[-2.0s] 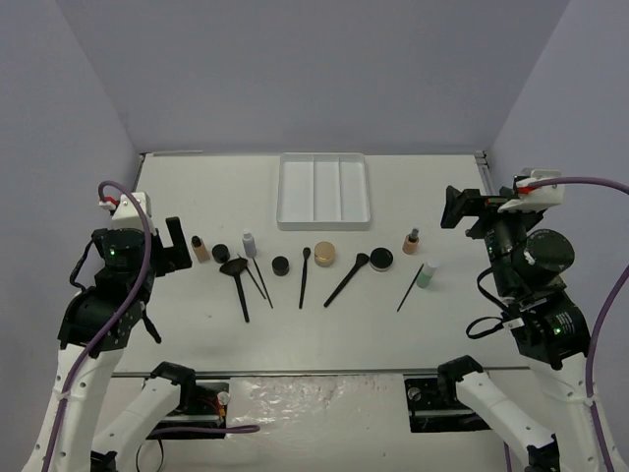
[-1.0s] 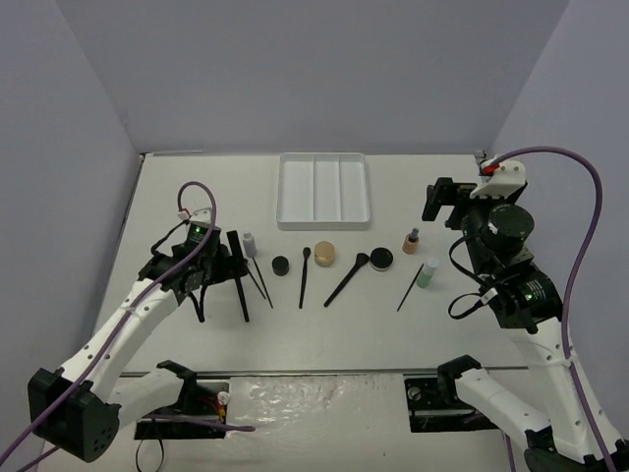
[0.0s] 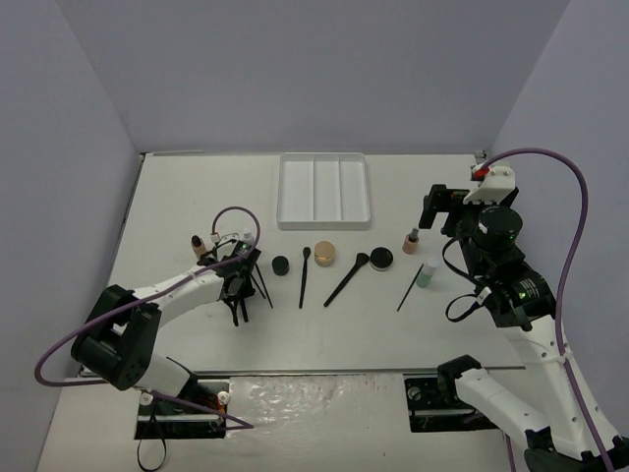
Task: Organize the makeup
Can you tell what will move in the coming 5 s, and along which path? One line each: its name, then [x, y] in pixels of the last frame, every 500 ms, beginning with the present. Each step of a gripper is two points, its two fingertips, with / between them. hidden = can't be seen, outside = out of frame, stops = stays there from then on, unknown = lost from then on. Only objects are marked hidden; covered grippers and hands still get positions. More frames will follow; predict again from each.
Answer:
black fan brush: [237, 283] [225, 286] [254, 206] [289, 181] [292, 188] stops
medium black makeup brush: [305, 275] [305, 275] [305, 275] [305, 275] [305, 275] [305, 275] [305, 275] [305, 275] [305, 275] [302, 277] [302, 185]
robot's left gripper: [239, 294]/[244, 293] [229, 298]/[231, 298] [239, 201]/[241, 200] [293, 186]/[295, 186] [292, 189]/[294, 189] [291, 193]/[301, 193] [289, 199]/[304, 198] [296, 268]/[312, 271] [302, 281]/[313, 283] [305, 286]/[307, 286] [305, 194]/[306, 194]
robot's right gripper: [425, 197]/[468, 198] [425, 199]/[468, 200] [427, 199]/[470, 200] [423, 204]/[466, 205] [418, 214]/[459, 215] [416, 215]/[457, 215] [420, 215]/[461, 216] [422, 223]/[463, 225] stops

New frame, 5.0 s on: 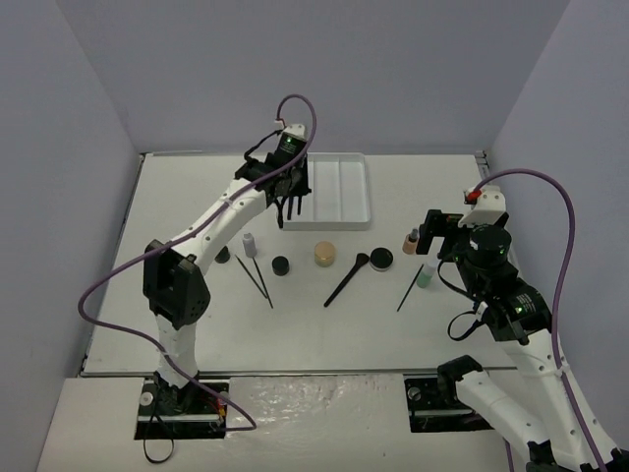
medium black makeup brush: [302, 185] [302, 195] [305, 197] stops
large black powder brush: [348, 278] [348, 278] [348, 278] [348, 278] [348, 278] [346, 279] [325, 215] [294, 182] [299, 194] stops
robot's left gripper: [303, 188]/[304, 188] [303, 199]/[304, 199] [291, 197]/[306, 198] [325, 242]/[341, 251] [331, 284]/[346, 294] [341, 290]/[343, 291] [334, 239]/[336, 240] [296, 184]/[298, 183] [291, 195]/[304, 195] [257, 221]/[273, 216] [239, 272]/[251, 267]

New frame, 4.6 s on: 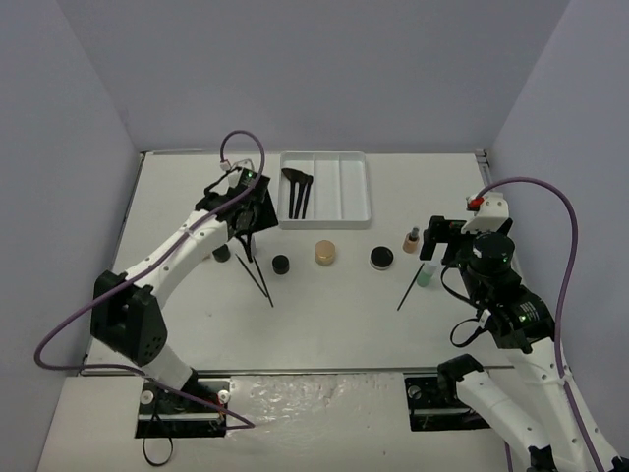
thin black makeup brush: [252, 276] [252, 276] [252, 276] [248, 281] [242, 281] [270, 209] [302, 189] [312, 199] stops
robot's left gripper: [253, 228]/[269, 223] [240, 271]/[251, 265] [245, 274]/[251, 270] [244, 273]/[246, 271] [236, 282]/[236, 282] [265, 202]/[265, 202] [303, 186]/[303, 186] [294, 186]/[305, 187] [262, 215]/[278, 212] [248, 278]/[261, 274] [259, 279]/[268, 276]

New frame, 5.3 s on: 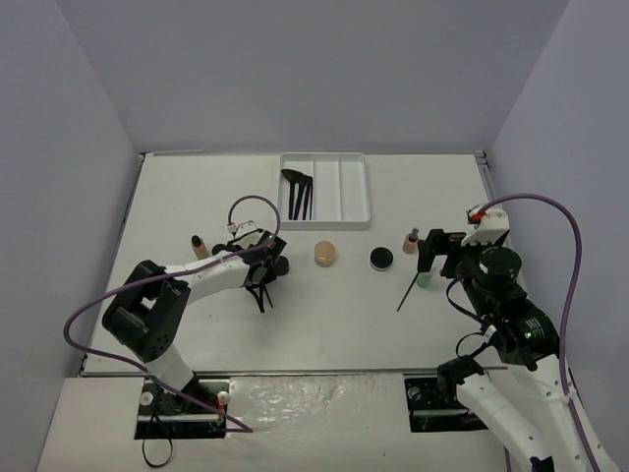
thin black makeup brush: [262, 282] [261, 269] [277, 224] [292, 196] [288, 199] stops
robot's left gripper: [259, 280]/[265, 277] [252, 290]/[252, 290] [279, 217]/[279, 217] [296, 192]/[296, 192] [290, 188]/[303, 188] [266, 167]/[294, 167] [212, 221]/[249, 221] [200, 242]/[237, 243] [198, 244]/[236, 245] [197, 243]/[234, 244] [198, 238]/[235, 238]
robot's right gripper: [418, 242]/[457, 239] [416, 243]/[455, 241] [411, 243]/[449, 242] [408, 240]/[446, 241] [401, 246]/[436, 256] [404, 280]/[429, 294] [395, 297]/[410, 305] [398, 300]/[406, 305] [398, 298]/[399, 299] [389, 298]/[389, 298] [371, 264]/[371, 264]

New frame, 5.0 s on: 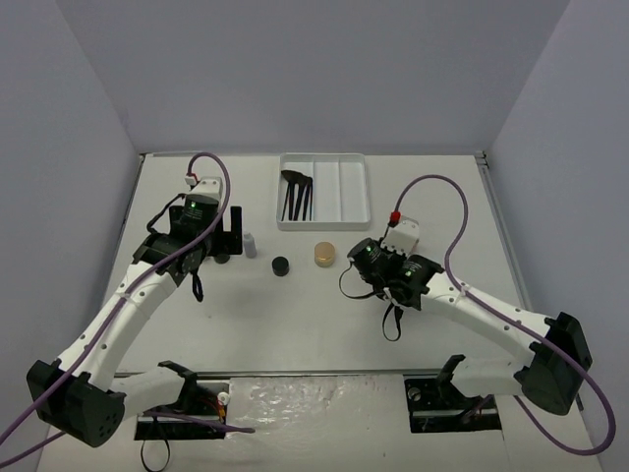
thin black makeup brush: hidden [313, 189] hidden [295, 198] stops
robot's left gripper: [198, 238]/[235, 239] [187, 243]/[225, 242] [181, 270]/[219, 269] [179, 269]/[217, 268] [176, 267]/[214, 265] [180, 263]/[218, 262] [188, 255]/[225, 255] stops
robot's right gripper: [374, 268]/[374, 268] [317, 208]/[317, 208] [293, 198]/[293, 198] [293, 203]/[315, 202] [321, 229]/[353, 224] [306, 264]/[334, 253] [316, 259]/[331, 253] [317, 182]/[333, 179] [321, 196]/[336, 193] [321, 192]/[335, 190] [319, 191]/[334, 188]

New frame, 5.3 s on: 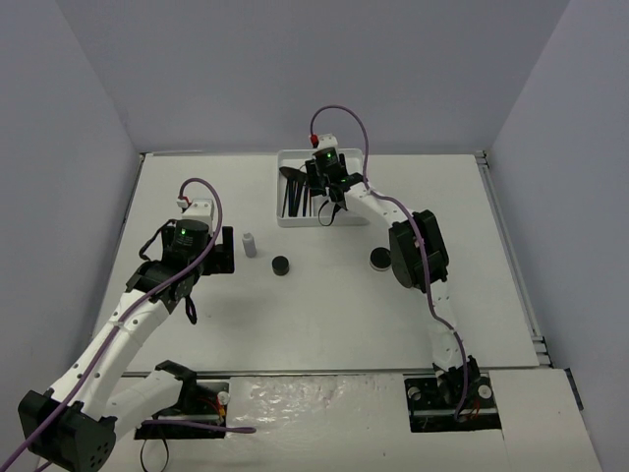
robot's right gripper: [316, 184]/[331, 181] [317, 188]/[332, 185] [315, 190]/[337, 187] [345, 205]/[376, 205] [364, 255]/[395, 260] [369, 255]/[388, 258] [339, 204]/[358, 204] [319, 197]/[336, 195] stops

